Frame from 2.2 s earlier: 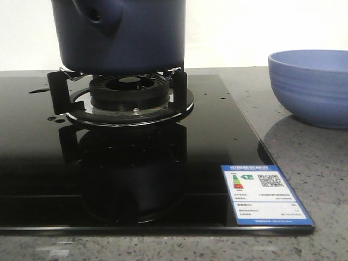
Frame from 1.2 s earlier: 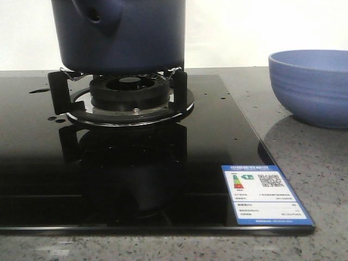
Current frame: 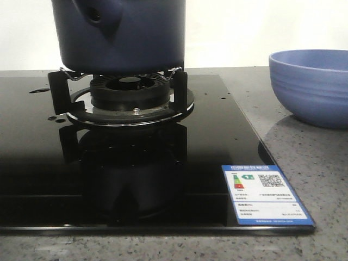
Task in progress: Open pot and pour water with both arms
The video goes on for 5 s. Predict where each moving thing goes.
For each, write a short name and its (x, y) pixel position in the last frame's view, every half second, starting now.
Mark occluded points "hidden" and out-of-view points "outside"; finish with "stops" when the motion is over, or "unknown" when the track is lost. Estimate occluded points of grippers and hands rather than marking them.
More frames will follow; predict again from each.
light blue ribbed bowl: (327, 88) (326, 88) (304, 8) hidden hidden hidden hidden hidden hidden hidden hidden

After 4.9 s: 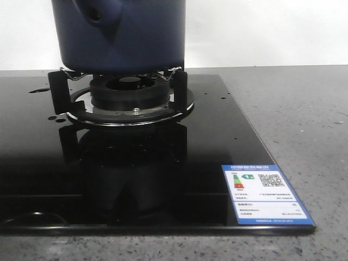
light blue ribbed bowl: hidden hidden (318, 75) (313, 79) (309, 83) stops

